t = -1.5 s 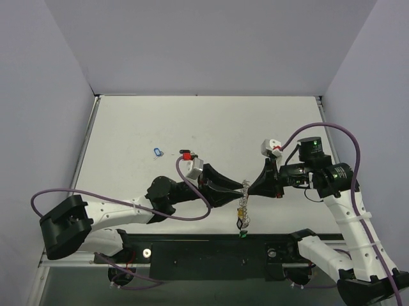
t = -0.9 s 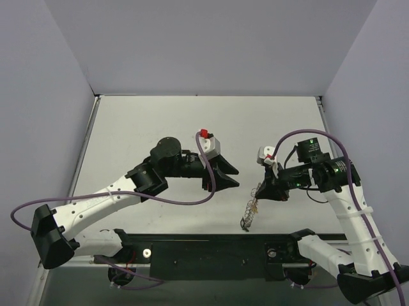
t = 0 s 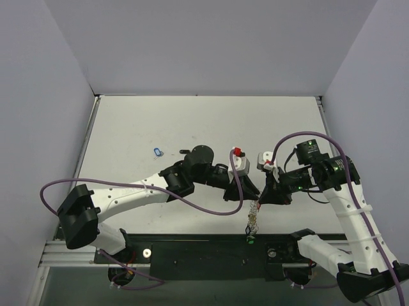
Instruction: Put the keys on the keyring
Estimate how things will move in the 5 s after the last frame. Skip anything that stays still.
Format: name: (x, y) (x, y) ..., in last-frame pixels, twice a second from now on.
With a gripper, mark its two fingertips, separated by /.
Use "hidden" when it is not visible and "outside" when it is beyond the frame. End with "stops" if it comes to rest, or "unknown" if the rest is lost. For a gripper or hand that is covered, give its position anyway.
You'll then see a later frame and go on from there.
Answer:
large metal keyring with tagged keys: (253, 215) (252, 213) (251, 210) (250, 203) (247, 200) (250, 201) (245, 205) (242, 200) (249, 201) (252, 204) (247, 203)
robot's left gripper: (259, 193)/(259, 198) (259, 197)/(259, 201) (258, 200)/(258, 200) (249, 196)/(249, 196) (250, 188)/(250, 188) (249, 190)/(249, 190) (250, 191)/(250, 191) (249, 189)/(249, 189) (251, 191)/(251, 191) stops
robot's right gripper: (259, 202)/(259, 200) (259, 202)/(259, 200) (259, 204)/(259, 196) (258, 205)/(258, 190) (258, 205)/(258, 187) (259, 208)/(257, 191) (261, 205)/(260, 184) (261, 196)/(260, 184) (259, 198)/(258, 187) (258, 199)/(258, 192) (257, 198)/(257, 194)

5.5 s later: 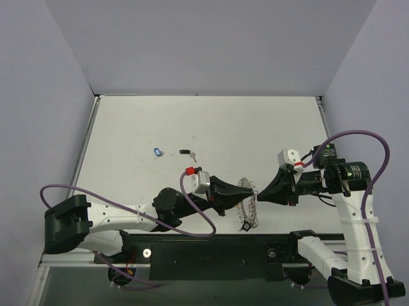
large metal keyring with tagged keys: (247, 203) (250, 204) (252, 203) (248, 206) (249, 207) (251, 205) (252, 203) (254, 201) (258, 207) (257, 208) (252, 206)
robot's left gripper: (253, 191)/(253, 191) (255, 191)/(255, 191) (254, 192)/(254, 192) (255, 194)/(255, 194) (255, 195)/(255, 195) (255, 194)/(255, 194) (253, 190)/(255, 198) (234, 174)/(238, 188) (249, 191)/(250, 201) (257, 191)/(258, 198) (262, 195)/(262, 196)

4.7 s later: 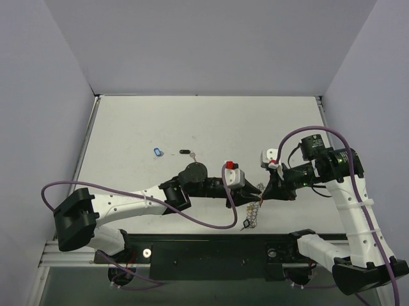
large metal keyring with tagged keys: (254, 206) (251, 205) (247, 205) (246, 201) (245, 199) (245, 199) (247, 200) (246, 201) (247, 200) (249, 203) (251, 202)
robot's left gripper: (261, 192)/(261, 198) (262, 196)/(262, 196) (252, 197)/(252, 197) (248, 186)/(248, 186) (249, 187)/(249, 187) (249, 187)/(249, 187) (250, 188)/(250, 188) (250, 189)/(250, 189) (250, 189)/(250, 189) (243, 185)/(245, 196) (241, 172)/(244, 189)
robot's right gripper: (263, 198)/(262, 196) (263, 199)/(263, 197) (262, 203)/(263, 194) (258, 203)/(257, 193) (257, 198)/(256, 190) (255, 195)/(254, 188) (254, 195)/(252, 189) (252, 195)/(252, 191) (252, 193)/(252, 191) (252, 193)/(252, 191) (256, 193)/(257, 191)

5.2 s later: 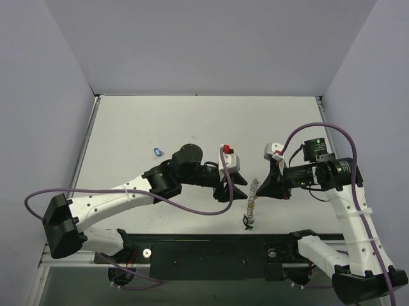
large metal keyring with tagged keys: (252, 202) (248, 203) (248, 207) (248, 208) (247, 210) (249, 205) (243, 207) (239, 207) (244, 206) (245, 207) (244, 204)
robot's left gripper: (247, 184)/(247, 196) (253, 188)/(252, 196) (256, 190)/(256, 194) (256, 193)/(256, 193) (246, 198)/(246, 198) (248, 190)/(248, 190) (245, 193)/(245, 193) (245, 196)/(245, 196) (248, 197)/(248, 197) (250, 196)/(250, 196) (249, 193)/(249, 193)
robot's right gripper: (257, 194)/(257, 192) (257, 195)/(257, 193) (256, 196)/(257, 194) (257, 196)/(257, 194) (258, 197)/(259, 189) (259, 203)/(259, 191) (259, 205)/(258, 193) (256, 203)/(255, 199) (253, 206)/(252, 203) (250, 208)/(249, 205) (255, 208)/(254, 202)

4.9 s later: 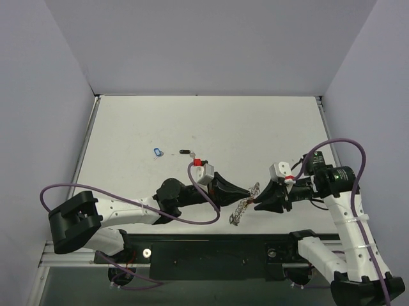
large metal keyring with tagged keys: (245, 203) (242, 205) (243, 206) (245, 204) (246, 201) (254, 195) (288, 173) (302, 167) (299, 156) (298, 152) (298, 152)
robot's left gripper: (250, 193)/(250, 193) (246, 195)/(246, 195) (247, 196)/(247, 196) (247, 196)/(247, 196) (248, 195)/(248, 195) (240, 180)/(243, 191) (186, 160)/(198, 174) (170, 169)/(184, 183) (166, 168)/(180, 180) (159, 161)/(174, 170) (157, 150)/(172, 152)
robot's right gripper: (254, 208)/(253, 202) (257, 203)/(255, 195) (252, 200)/(250, 193) (249, 200)/(248, 196) (248, 199)/(248, 197) (255, 187)/(255, 185) (297, 165)/(299, 164) (313, 155)/(315, 155) (301, 134)/(306, 133) (295, 140)/(304, 140) (309, 149)/(338, 154)

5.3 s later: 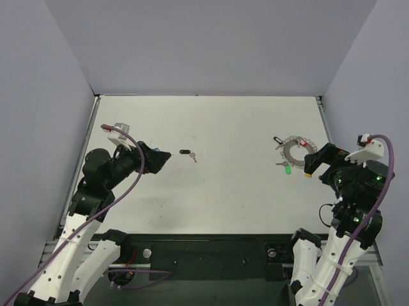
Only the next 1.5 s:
robot's left gripper: (154, 151)/(170, 153) (149, 159)/(165, 162) (148, 162)/(164, 166) (149, 164)/(164, 168)

